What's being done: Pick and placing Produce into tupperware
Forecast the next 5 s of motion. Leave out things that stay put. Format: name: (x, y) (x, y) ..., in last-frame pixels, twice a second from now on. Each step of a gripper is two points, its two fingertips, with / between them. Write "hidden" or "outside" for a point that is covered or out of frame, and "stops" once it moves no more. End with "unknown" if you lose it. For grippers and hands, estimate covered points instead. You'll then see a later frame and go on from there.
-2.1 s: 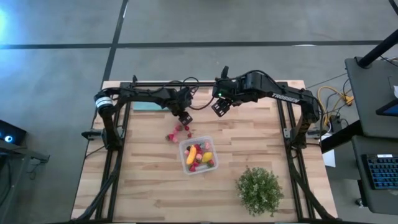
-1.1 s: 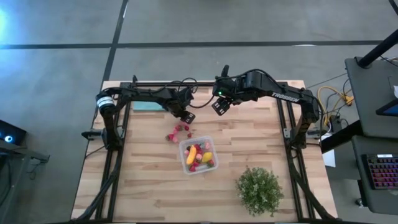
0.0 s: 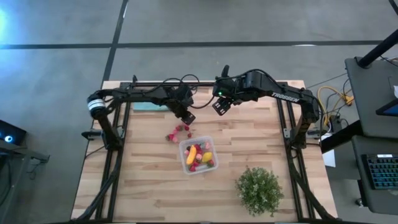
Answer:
robot's left gripper: (189, 119)/(190, 121) (193, 132)/(193, 134) (192, 150)/(193, 154) (191, 137)/(194, 146) (185, 136)/(188, 144) (191, 134)/(194, 142) (189, 132)/(192, 139) (181, 117)/(184, 124) (180, 114)/(180, 122) (183, 117)/(182, 125) (186, 118)/(185, 126)
robot's right gripper: (223, 102)/(231, 95) (223, 104)/(231, 98) (224, 108)/(232, 101) (227, 101)/(235, 93) (244, 114)/(250, 106) (246, 135)/(245, 126) (251, 138)/(248, 130) (247, 134)/(247, 127) stops

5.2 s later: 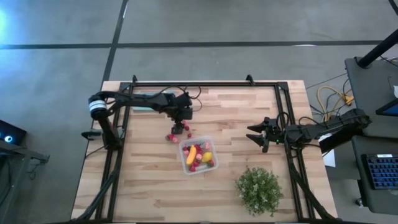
pink strawberry: (183, 124) (183, 124) (184, 122) (187, 143) (187, 151) (187, 152) stops
robot's left gripper: (186, 119)/(185, 127) (185, 121)/(184, 127) (186, 119)/(186, 122) (190, 141)/(189, 144) (191, 146)/(191, 153) (176, 121)/(180, 128) (184, 124)/(189, 129) (188, 125)/(192, 131) (189, 128)/(191, 130) (189, 129)/(191, 132) (197, 130)/(199, 133)

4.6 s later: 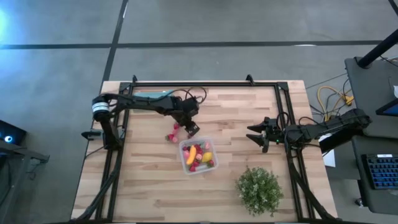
dark red raspberry: (189, 135) hidden hidden hidden hidden hidden hidden hidden hidden (202, 153) (202, 153)
robot's left gripper: (191, 127)/(193, 129) (196, 137)/(198, 140) (195, 141)/(198, 146) (181, 122)/(187, 126) (185, 129)/(189, 133) (187, 132)/(191, 136) (187, 135)/(191, 139) (188, 135)/(190, 137) (191, 131)/(192, 133) (197, 142)/(198, 145) (181, 123)/(187, 130)

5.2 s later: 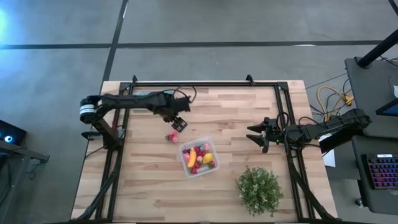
pink strawberry with leaves: (177, 126) hidden hidden hidden hidden hidden hidden (201, 150) (203, 152) stops
robot's left gripper: (171, 118)/(177, 124) (173, 120)/(179, 125) (173, 122)/(179, 127) (173, 124)/(179, 129) (176, 123)/(181, 127) (175, 125)/(179, 128) (181, 126)/(184, 129) (202, 142)/(204, 147) (174, 126)/(179, 135) (175, 130)/(180, 138) (174, 131)/(179, 138)

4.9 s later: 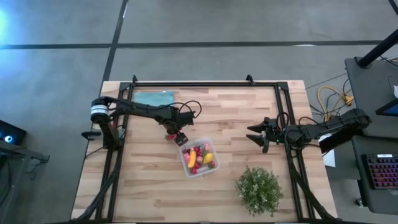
pale pink strawberry: hidden hidden hidden (174, 139) hidden hidden hidden hidden hidden hidden (197, 147)
robot's left gripper: (174, 130)/(179, 138) (176, 133)/(179, 137) (180, 130)/(182, 133) (195, 152)/(196, 155) (184, 144)/(184, 151) (176, 139)/(173, 147) (177, 135)/(175, 143) (177, 135)/(174, 142) (176, 135)/(175, 140) (178, 130)/(177, 133) (197, 143)/(196, 148)

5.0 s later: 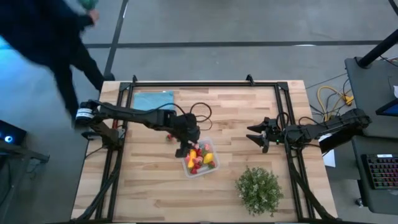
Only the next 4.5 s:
pale pink strawberry: (197, 147) (197, 150) (197, 154) stops
robot's left gripper: (197, 143)/(196, 148) (182, 128)/(184, 136) (167, 127)/(173, 133) (164, 132)/(170, 137) (166, 131)/(172, 137) (165, 133)/(169, 137) (168, 132)/(172, 135) (171, 130)/(177, 135) (173, 130)/(179, 135) (174, 131)/(178, 134)

